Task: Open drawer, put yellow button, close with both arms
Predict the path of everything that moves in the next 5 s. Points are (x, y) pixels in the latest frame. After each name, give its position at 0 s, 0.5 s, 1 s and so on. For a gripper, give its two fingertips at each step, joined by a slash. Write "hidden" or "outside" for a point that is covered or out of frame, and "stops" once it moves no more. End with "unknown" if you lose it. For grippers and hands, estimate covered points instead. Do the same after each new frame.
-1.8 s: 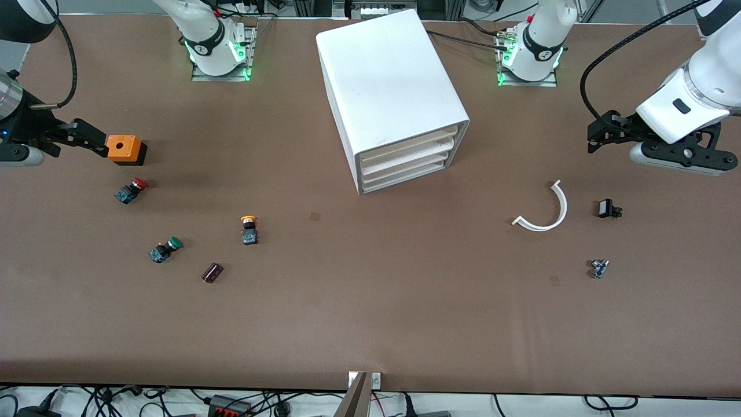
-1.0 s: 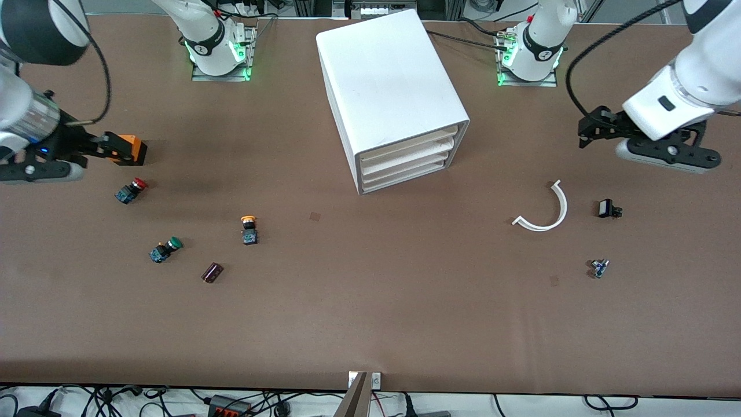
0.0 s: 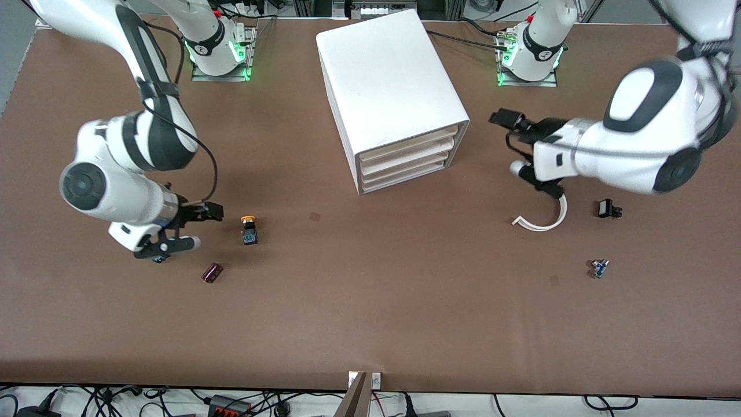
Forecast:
yellow push button: (249, 229) (249, 229) (249, 229) (249, 229) (249, 229) (246, 235) (238, 243) (259, 235) (316, 212) (386, 182) (410, 180)
white drawer: (394, 95) (394, 95) (394, 95) (394, 95) (394, 95) (395, 101) (404, 124) (412, 142) stops
robot's left gripper: (492, 118)/(518, 136) (461, 153)/(466, 170) (448, 155)/(449, 167) (438, 140)/(439, 150) (423, 135)/(424, 140) (423, 138)/(423, 141) (436, 165)/(436, 169) (447, 184)/(447, 188) (467, 186)/(471, 201) (516, 191)/(543, 201) (549, 209)/(583, 213)
robot's right gripper: (182, 223)/(217, 217) (216, 237)/(247, 229) (226, 235)/(256, 228) (231, 234)/(259, 226) (238, 233)/(257, 228) (239, 236)/(252, 233) (230, 251)/(244, 247) (236, 248)/(253, 242) (306, 219)/(322, 211) (376, 187)/(391, 178) (403, 186)/(417, 178)

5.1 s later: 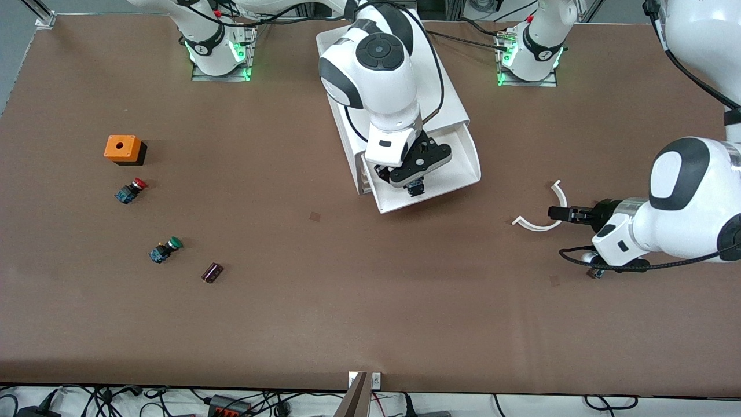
yellow push button: (413, 180) (416, 173) (417, 170) (417, 170) (417, 170) (417, 170) (417, 170) (417, 170) (412, 159) hidden hidden
white drawer: (412, 144) (412, 144) (412, 144) (412, 144) (412, 144) (412, 144) (412, 144) (412, 144) (407, 132) (398, 109) (394, 96)
robot's left gripper: (550, 211)/(583, 214) (549, 217)/(583, 220) (548, 218)/(582, 220) (541, 219)/(575, 219) (494, 230)/(528, 225) (478, 227)/(511, 222) (467, 225)/(500, 219) (438, 214)/(471, 204) (419, 200)/(451, 189) (399, 174)/(432, 167) (394, 163)/(427, 157)
robot's right gripper: (404, 186)/(418, 178) (408, 179)/(422, 172) (407, 173)/(423, 165) (398, 176)/(432, 162) (310, 213)/(353, 206) (197, 236)/(239, 240) (120, 235)/(162, 241) (35, 217)/(81, 221) (27, 180)/(74, 183) (38, 165)/(85, 168) (46, 157)/(92, 158)

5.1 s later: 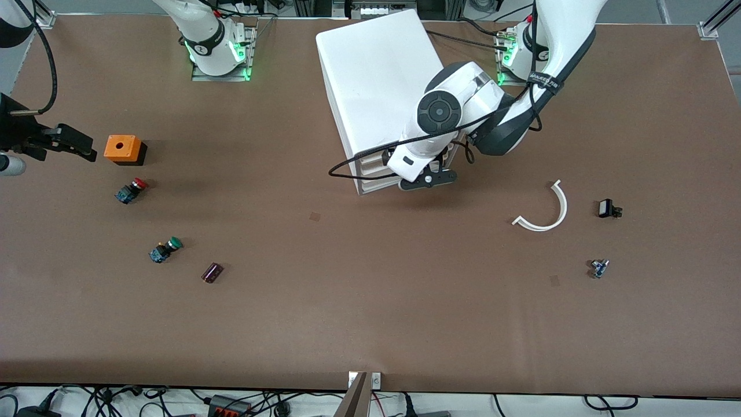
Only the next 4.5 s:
robot's left gripper: (393, 162)/(426, 156) (393, 160)/(426, 154) (421, 186)/(456, 179) (487, 207)/(527, 202) (576, 197)/(625, 200) (594, 191)/(638, 198) (607, 173)/(654, 184) (609, 162)/(656, 172) stops

